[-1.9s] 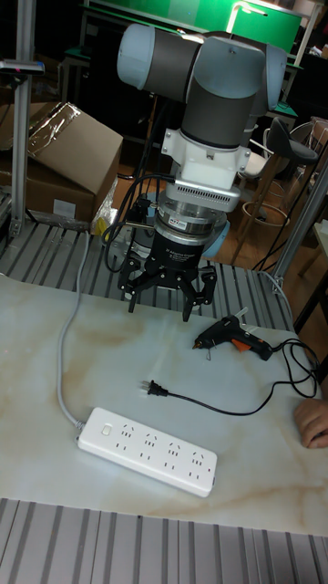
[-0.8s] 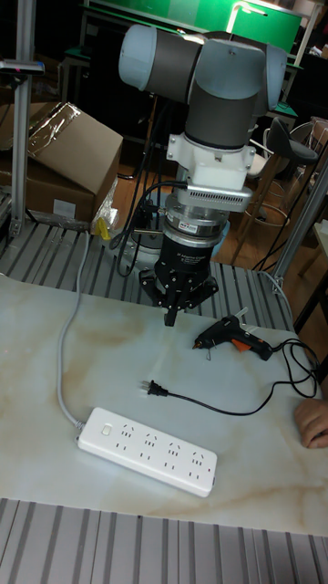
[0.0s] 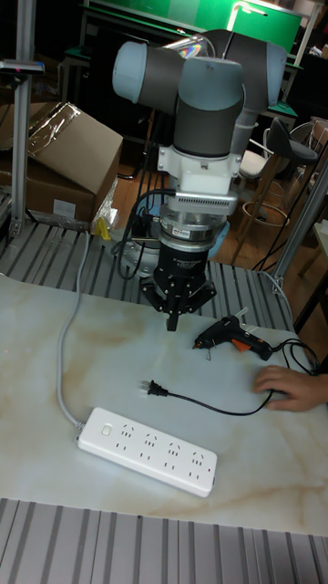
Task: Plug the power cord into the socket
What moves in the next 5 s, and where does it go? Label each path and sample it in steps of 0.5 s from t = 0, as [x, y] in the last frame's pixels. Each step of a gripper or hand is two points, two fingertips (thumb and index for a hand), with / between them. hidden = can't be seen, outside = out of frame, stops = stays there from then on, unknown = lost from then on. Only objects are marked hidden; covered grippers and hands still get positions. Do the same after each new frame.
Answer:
black power plug: [156, 389] [166, 390] [175, 391] [165, 391] [158, 376] [155, 366] [157, 364] [161, 362] [186, 379] [189, 386] [169, 379]
black robot gripper: [169, 330]/[174, 331] [170, 331]/[175, 331] [172, 331]/[176, 331] [174, 329]/[178, 329] [173, 328]/[177, 328] [171, 327]/[175, 327] [164, 324]/[168, 325] [165, 327]/[169, 327] [171, 352]/[177, 352] [171, 369]/[181, 367] [166, 371]/[179, 367]
human hand: [267, 406]/[255, 390] [276, 411]/[266, 400] [286, 417]/[277, 411] [272, 412]/[269, 407] [268, 407]/[264, 403] [265, 404]/[261, 400] [265, 404]/[260, 400] [266, 406]/[261, 402] [282, 420]/[278, 421] [284, 423]/[281, 427] [272, 414]/[267, 417]

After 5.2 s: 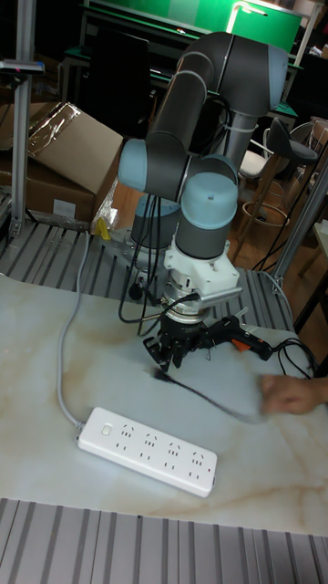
black power plug: [161, 376] [178, 386] [182, 391] [172, 386] [177, 385] [182, 384] [185, 382] [186, 379] [186, 375] [188, 374] [190, 374]
black robot gripper: [165, 372]/[178, 367] [164, 377]/[176, 369] [164, 382]/[176, 372] [165, 384]/[177, 374] [162, 383]/[174, 373] [160, 383]/[172, 373] [160, 382]/[173, 371] [165, 380]/[177, 369] [170, 378]/[182, 367] [174, 378]/[187, 367] [178, 378]/[191, 367]
human hand: [266, 411]/[261, 413] [278, 416]/[273, 420] [285, 407]/[278, 408] [281, 378]/[270, 370] [267, 351]/[258, 347] [252, 325]/[246, 324] [242, 307]/[237, 308] [239, 301]/[233, 302] [236, 296]/[230, 295] [238, 295]/[233, 295] [243, 296]/[237, 296]

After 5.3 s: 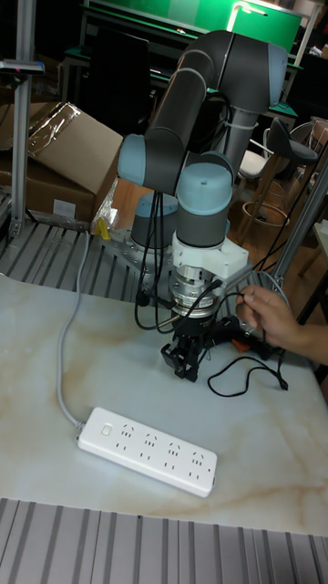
black power plug: [192, 374] [194, 380] [197, 385] [198, 389] [196, 392] [193, 390] [190, 383] [188, 380] [186, 378] [184, 376] [189, 373]
human hand: [245, 297]/[240, 296] [264, 325]/[255, 327] [284, 354]/[271, 358] [280, 383]/[269, 387] [244, 416]/[240, 411] [225, 421]/[224, 414] [233, 386]/[227, 384] [229, 370]/[223, 368] [222, 359]/[217, 356] [215, 348]/[211, 343] [214, 345]/[210, 340]

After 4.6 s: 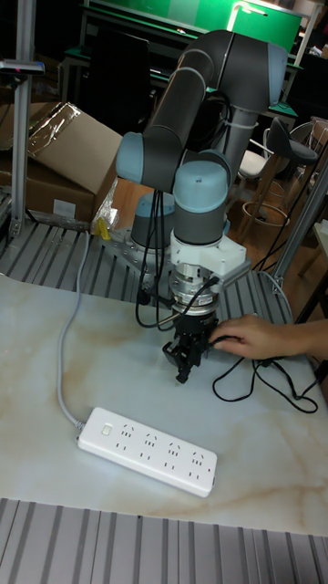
black power plug: [183, 375] [190, 372] [191, 372] [191, 373] [192, 373] [192, 373] [191, 373] [187, 374] [184, 375] [180, 377] [176, 380]
black robot gripper: [183, 377]/[196, 366] [187, 378]/[200, 368] [188, 379]/[201, 369] [188, 379]/[202, 369] [188, 379]/[201, 370] [188, 379]/[200, 370] [187, 379]/[198, 371] [183, 380]/[194, 373] [179, 381]/[189, 375] [174, 384]/[186, 379] [170, 387]/[183, 385]
human hand: [214, 346]/[210, 341] [214, 345]/[210, 340] [214, 345]/[211, 340] [214, 344]/[211, 340] [215, 346]/[211, 341] [214, 345]/[210, 341] [229, 357]/[225, 353] [270, 389]/[264, 384] [311, 420]/[303, 415] [316, 428]/[307, 425] [312, 431]/[303, 430]

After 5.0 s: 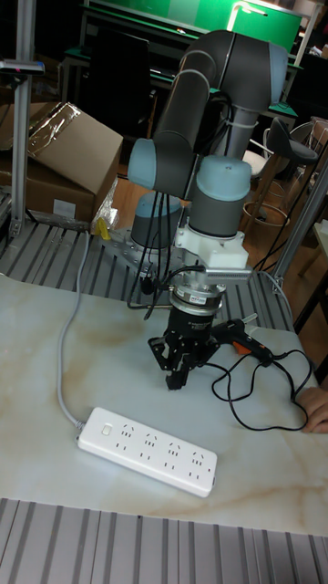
black power plug: [176, 380] [179, 379] [181, 379] [191, 378] [191, 379] [191, 380] [192, 384] [194, 390] [196, 394] [201, 412] [206, 431]
black robot gripper: [170, 387]/[183, 385] [172, 386]/[186, 385] [174, 385]/[188, 385] [184, 384]/[198, 383] [184, 385]/[197, 385] [183, 387]/[197, 387] [184, 391]/[198, 391] [187, 396]/[201, 396] [189, 400]/[203, 401] [193, 418]/[208, 419] [197, 436]/[212, 438]

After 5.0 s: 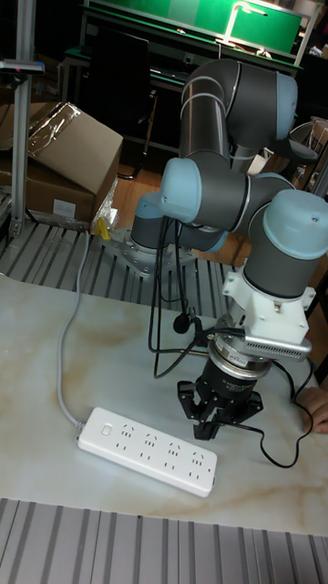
black power plug: [206, 431] [207, 435] [209, 441] [208, 448] [205, 456] [202, 463] [201, 467] [201, 469] [200, 471] stops
black robot gripper: [197, 436]/[212, 438] [198, 441]/[214, 442] [200, 446]/[216, 448] [198, 453]/[214, 456] [195, 460]/[211, 464] [193, 467]/[208, 472] [192, 470]/[207, 475] [191, 472]/[206, 476] [190, 474]/[206, 478] stops

